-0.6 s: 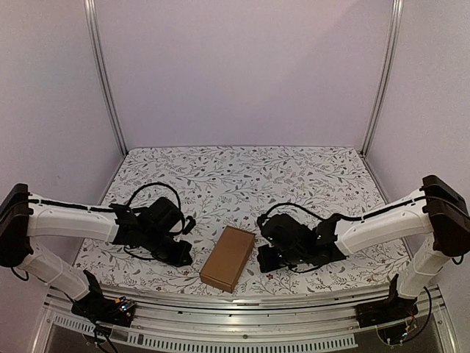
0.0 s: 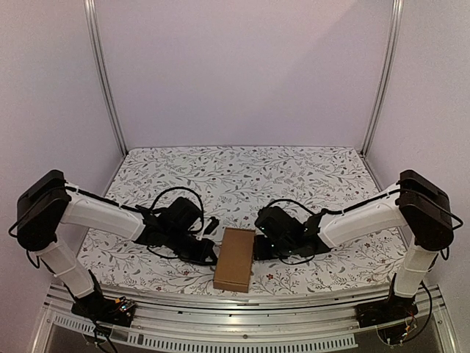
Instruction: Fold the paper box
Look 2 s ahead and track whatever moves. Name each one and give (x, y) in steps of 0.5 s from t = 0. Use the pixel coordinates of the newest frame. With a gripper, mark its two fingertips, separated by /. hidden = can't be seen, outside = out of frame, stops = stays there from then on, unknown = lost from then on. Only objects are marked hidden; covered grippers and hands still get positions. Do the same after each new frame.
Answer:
brown cardboard box: (235, 260) (252, 246) stops
robot's left gripper: (217, 262)/(218, 262) (231, 235)/(231, 235) (209, 213)/(219, 214) (170, 188)/(196, 195) (131, 185)/(157, 198)
robot's right gripper: (257, 248)/(257, 248) (268, 229)/(268, 229) (271, 216)/(295, 212) (302, 190)/(332, 185) (332, 191)/(362, 189)

